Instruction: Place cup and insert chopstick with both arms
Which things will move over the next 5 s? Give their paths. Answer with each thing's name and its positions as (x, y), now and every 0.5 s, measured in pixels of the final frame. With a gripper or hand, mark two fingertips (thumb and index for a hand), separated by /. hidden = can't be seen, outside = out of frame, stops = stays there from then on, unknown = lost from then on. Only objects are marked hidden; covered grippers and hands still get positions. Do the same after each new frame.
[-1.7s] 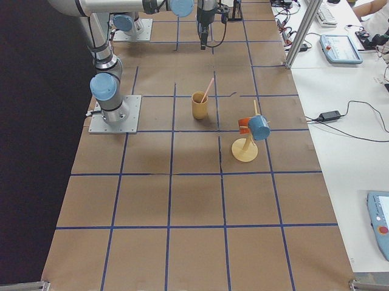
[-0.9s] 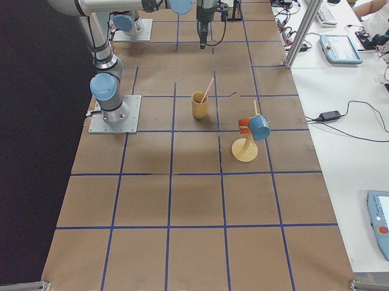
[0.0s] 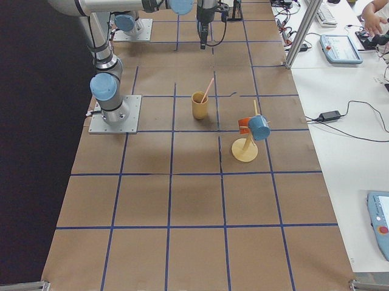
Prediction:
light blue cup: hidden hidden hidden (202, 27) (202, 27) (202, 27) (203, 27) (203, 27) (204, 28) (209, 34) (212, 41)
robot's left gripper: outside outside outside/(205, 1) (203, 1)/(204, 8) (201, 1)/(202, 8) (200, 6)/(201, 12) (199, 11)/(200, 16) (199, 14)/(199, 17) (201, 15)/(201, 16) (206, 22)/(206, 23) (209, 39)/(209, 40)

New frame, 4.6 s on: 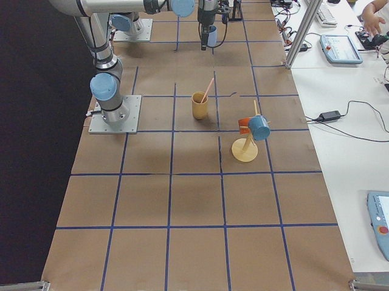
light blue cup: (211, 36) (212, 43) (214, 50) (215, 57) (215, 57) (215, 57) hidden hidden hidden hidden hidden
robot's left gripper: (207, 26)/(208, 27) (210, 44)/(210, 44) (211, 48)/(211, 49) (210, 47)/(212, 50) (216, 27)/(219, 35) (215, 0)/(216, 7) outside outside stops
robot's right gripper: (204, 38)/(203, 50) (204, 39)/(203, 51) (209, 47)/(212, 59) (213, 62)/(219, 74) (214, 76)/(221, 86) (209, 78)/(216, 88) (207, 82)/(213, 92) (207, 85)/(211, 93) (208, 86)/(210, 91) (209, 87)/(210, 89) (211, 86)/(212, 87)

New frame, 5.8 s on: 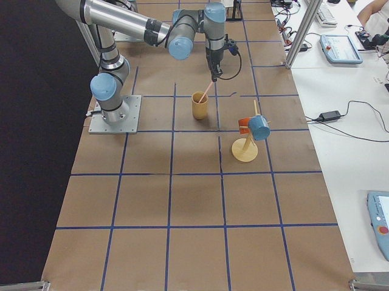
pink chopstick: (204, 95) (210, 83) (215, 71) (221, 58) (226, 46) (223, 40) (219, 36) (219, 38) (222, 45) (223, 51) (222, 51)
robot's right gripper: (214, 80)/(215, 81) (219, 70)/(220, 71) (224, 56)/(225, 58) (228, 43)/(228, 44) (234, 31)/(234, 32) (229, 22)/(230, 23) (225, 20)/(226, 21) (226, 23)/(226, 25) (225, 26)/(226, 27) (224, 24)/(225, 31) (224, 22)/(226, 34)

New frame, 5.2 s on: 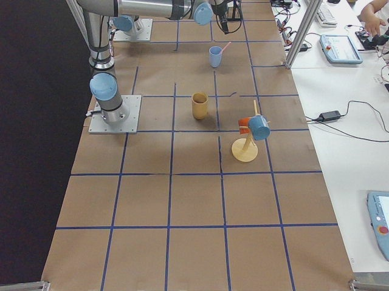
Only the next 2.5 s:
human hand: (385, 25)/(379, 35) (384, 27)/(377, 34) (384, 28)/(376, 33) (385, 17)/(377, 22) (386, 16)/(381, 24) (388, 21)/(384, 33)
robot's right gripper: (223, 27)/(226, 39) (211, 37)/(215, 48) (198, 43)/(200, 54) (196, 43)/(198, 55) (195, 43)/(196, 55) (193, 43)/(193, 55)

